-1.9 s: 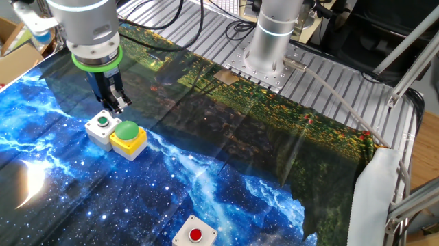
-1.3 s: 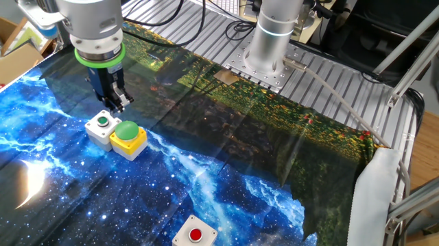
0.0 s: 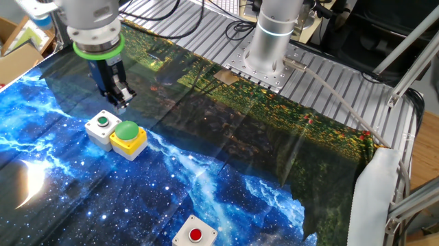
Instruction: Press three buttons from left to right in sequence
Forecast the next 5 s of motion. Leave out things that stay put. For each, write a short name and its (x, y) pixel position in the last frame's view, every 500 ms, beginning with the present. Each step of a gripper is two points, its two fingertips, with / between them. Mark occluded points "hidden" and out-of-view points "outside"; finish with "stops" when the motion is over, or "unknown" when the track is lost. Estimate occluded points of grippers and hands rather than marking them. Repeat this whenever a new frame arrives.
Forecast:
black two-finger gripper: (119, 110)/(122, 111) (119, 110)/(122, 111) (119, 110)/(122, 111) (119, 110)/(122, 111) (145, 112)/(147, 113) (141, 111)/(143, 113) (136, 111)/(139, 112) stops

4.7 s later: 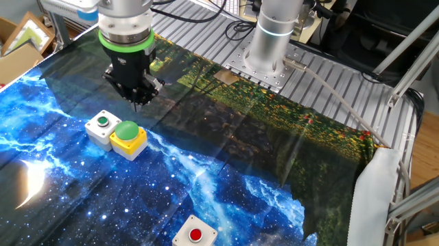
black two-finger gripper: (134, 110)/(137, 111) (135, 111)/(138, 112) (140, 119)/(143, 120) (146, 130)/(150, 131) (146, 130)/(150, 131) (179, 164)/(183, 166) (229, 216)/(233, 218) stops

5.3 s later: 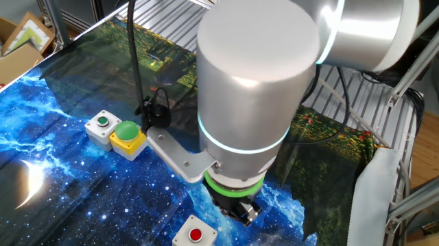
black two-finger gripper: (230, 217)/(234, 219) (230, 217)/(234, 220) (230, 217)/(233, 220) (230, 217)/(234, 220) (228, 218)/(232, 221) (225, 220)/(228, 223) stops

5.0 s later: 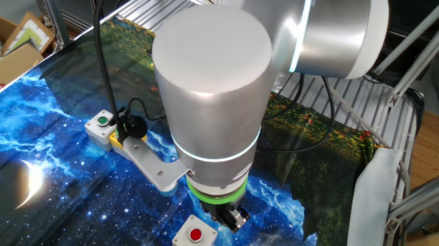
black two-finger gripper: (222, 221)/(226, 224) (222, 223)/(226, 225) (221, 220)/(225, 222) (221, 221)/(225, 223) (221, 221)/(225, 223) (221, 221)/(225, 223) (201, 236)/(204, 238) (200, 237)/(203, 239) (196, 238)/(199, 241) stops

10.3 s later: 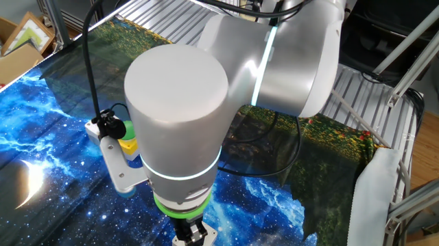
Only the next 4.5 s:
black two-finger gripper: (192, 241)/(194, 243) (192, 241)/(194, 243) (193, 230)/(195, 232) (193, 230)/(195, 232) (194, 233)/(196, 235) (195, 235)/(197, 237) (195, 237)/(197, 239) stops

